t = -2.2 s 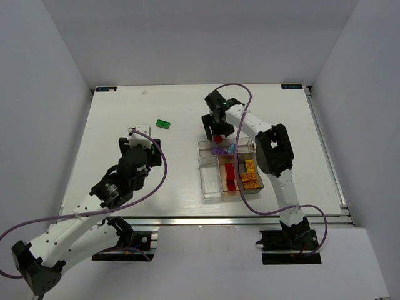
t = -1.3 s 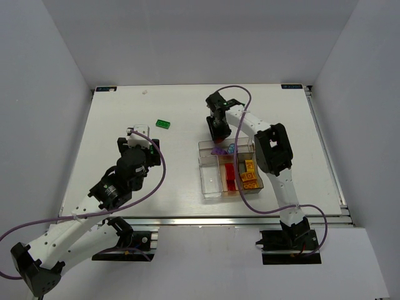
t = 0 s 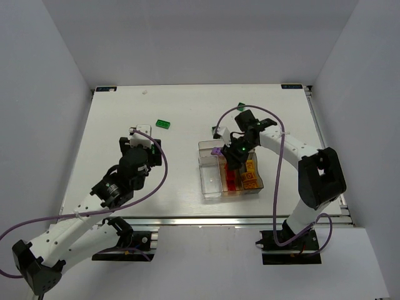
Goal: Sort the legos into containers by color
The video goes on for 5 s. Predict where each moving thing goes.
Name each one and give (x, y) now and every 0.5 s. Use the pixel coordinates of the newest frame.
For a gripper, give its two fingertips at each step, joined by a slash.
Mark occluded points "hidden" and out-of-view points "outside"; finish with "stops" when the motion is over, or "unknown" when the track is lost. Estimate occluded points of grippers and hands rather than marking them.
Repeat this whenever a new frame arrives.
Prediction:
wide green lego brick: hidden hidden hidden (151, 149) (151, 149) (152, 150) (159, 148) (181, 152) (202, 160) (208, 163) (211, 175)
robot's left gripper: (136, 144)/(157, 146) (143, 147)/(163, 149) (145, 144)/(164, 139) (144, 152)/(160, 142) (145, 154)/(160, 144) (145, 154)/(158, 146) (149, 152)/(159, 147) (183, 148)/(191, 148) (200, 160)/(210, 160) (205, 159)/(215, 160) (206, 156)/(217, 156)
robot's right gripper: (229, 169)/(231, 164) (229, 166)/(233, 157) (254, 141)/(256, 139) (261, 140)/(266, 138) (264, 139)/(269, 138) (267, 138)/(272, 137) (269, 138)/(273, 137) (269, 138)/(274, 137) (272, 137)/(277, 136) stops

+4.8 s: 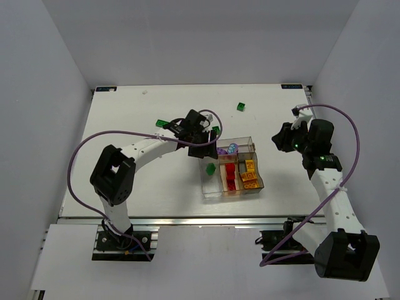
wide green lego brick: (211, 169) (212, 186) stops
long green lego brick: (163, 124) hidden (163, 124) (163, 124) (163, 124) (162, 127) (174, 138) (197, 153) (208, 171) (211, 177) (212, 177)
robot's left gripper: (204, 157)/(218, 158) (196, 139)/(196, 139) (157, 129)/(172, 119) (155, 130)/(166, 117) (158, 129)/(166, 119) (158, 129)/(163, 125) (167, 143)/(173, 141) (199, 145)/(205, 146) (205, 168)/(214, 169) (199, 157)/(215, 161) (155, 139)/(176, 145)
robot's right gripper: (273, 137)/(277, 136) (273, 137)/(277, 136) (272, 138)/(277, 137) (272, 138)/(277, 137) (273, 138)/(278, 137) (273, 137)/(278, 136) (273, 137)/(278, 136) (273, 137)/(278, 136) (272, 139)/(279, 137) (254, 113)/(267, 110) (235, 104)/(251, 106)

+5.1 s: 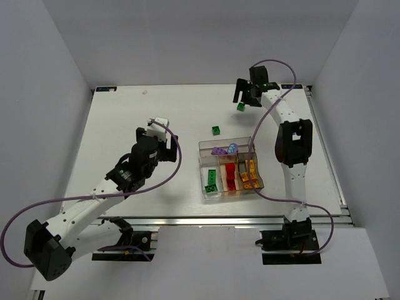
small green lego brick: (241, 107) hidden (241, 107) (240, 109) hidden hidden hidden hidden (206, 181) stops
robot's left gripper: (153, 139)/(175, 144) (152, 138)/(174, 143) (152, 138)/(174, 143) (152, 138)/(173, 143) (153, 138)/(174, 143) (149, 137)/(172, 141) (153, 138)/(174, 142) (192, 132)/(192, 133) (207, 127)/(224, 124) (207, 133)/(221, 130) (210, 133)/(217, 132)
robot's right gripper: (234, 102)/(250, 105) (231, 108)/(245, 111) (234, 104)/(246, 107) (237, 108)/(243, 109) (222, 119)/(227, 115) (211, 166)/(212, 160) (206, 176)/(209, 164) (227, 136)/(227, 136) (260, 139)/(276, 138) (264, 136)/(279, 136) (267, 135)/(281, 135)

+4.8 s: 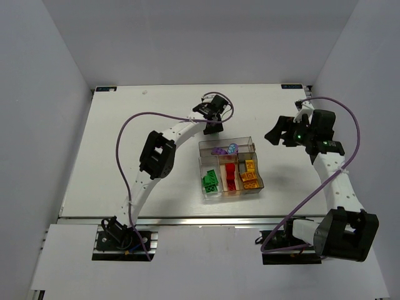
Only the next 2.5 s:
robot's left gripper: (210, 133)/(218, 131) (204, 133)/(211, 133) (201, 127)/(209, 128) (209, 161)/(216, 163) (201, 167)/(218, 171) (176, 142)/(196, 151)
robot's right gripper: (266, 135)/(280, 136) (270, 137)/(277, 137) (272, 138)/(272, 138) (275, 138)/(275, 138) (274, 138)/(280, 137) (274, 141)/(291, 139)

